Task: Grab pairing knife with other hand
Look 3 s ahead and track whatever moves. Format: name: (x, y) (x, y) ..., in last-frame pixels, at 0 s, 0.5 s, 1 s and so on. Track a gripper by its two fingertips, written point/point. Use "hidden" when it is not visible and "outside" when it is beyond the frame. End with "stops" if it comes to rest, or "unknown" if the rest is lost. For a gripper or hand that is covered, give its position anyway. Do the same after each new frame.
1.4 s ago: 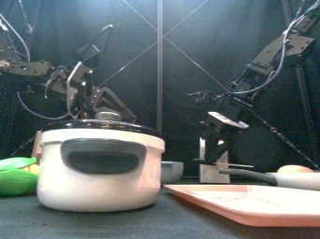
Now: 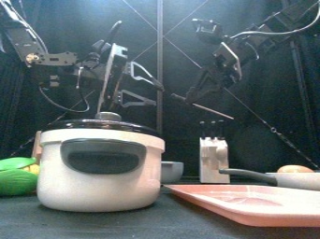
paring knife with black handle: (201, 106) (201, 106) (198, 94) (195, 97) (193, 98) (192, 98) (195, 100)
left gripper: (163, 90)/(156, 104) (173, 80)/(166, 99) (183, 88)/(177, 102) (194, 88)/(186, 105) (198, 89)/(189, 107) (199, 91)/(190, 107) (196, 95)/(191, 104)
right gripper: (189, 103)/(186, 100) (189, 102)/(186, 99) (186, 91)/(183, 88) (185, 93)/(182, 90) (183, 94)/(180, 91) stops

